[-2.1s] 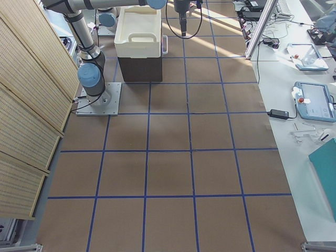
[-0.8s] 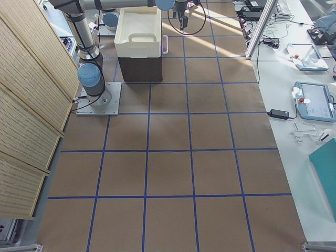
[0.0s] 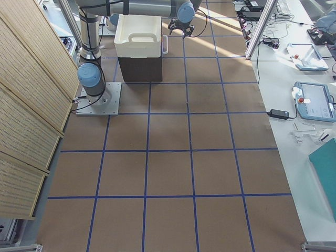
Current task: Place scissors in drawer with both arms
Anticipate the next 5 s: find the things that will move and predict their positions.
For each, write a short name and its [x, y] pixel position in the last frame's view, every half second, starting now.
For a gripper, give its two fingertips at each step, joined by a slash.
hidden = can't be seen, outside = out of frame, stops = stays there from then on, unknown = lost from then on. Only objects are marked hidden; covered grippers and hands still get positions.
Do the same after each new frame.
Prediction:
wooden drawer with white handle: [149, 47] [149, 47] [149, 47] [149, 47] [149, 47] [149, 47] [150, 47] [155, 47] [162, 47] [168, 47] [173, 47]
right gripper: [170, 35]/[183, 39] [168, 38]/[181, 42] [166, 42]/[178, 45] [165, 44]/[176, 47] [165, 45]/[176, 49] [166, 46]/[174, 49] [167, 46]/[175, 49] [172, 45]/[180, 48] [178, 45]/[186, 47] [184, 46]/[191, 47] [188, 46]/[196, 48]

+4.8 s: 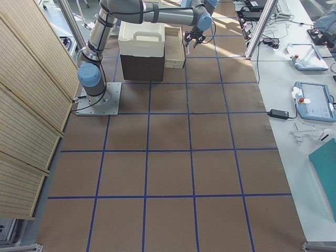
scissors with orange handles: hidden hidden hidden hidden hidden hidden [175, 22] [175, 28] [176, 34] [176, 39] [175, 41]
right gripper: [186, 46]/[194, 48] [191, 46]/[198, 47] [194, 42]/[205, 43] [197, 37]/[211, 38] [193, 34]/[209, 36] [186, 34]/[193, 33] [179, 34]/[179, 30] [179, 34]/[179, 31] stops
left gripper: outside outside outside outside outside outside [173, 22]/[176, 22] [173, 27]/[176, 27] [173, 32]/[177, 32] [172, 35]/[178, 35] [170, 33]/[179, 32]

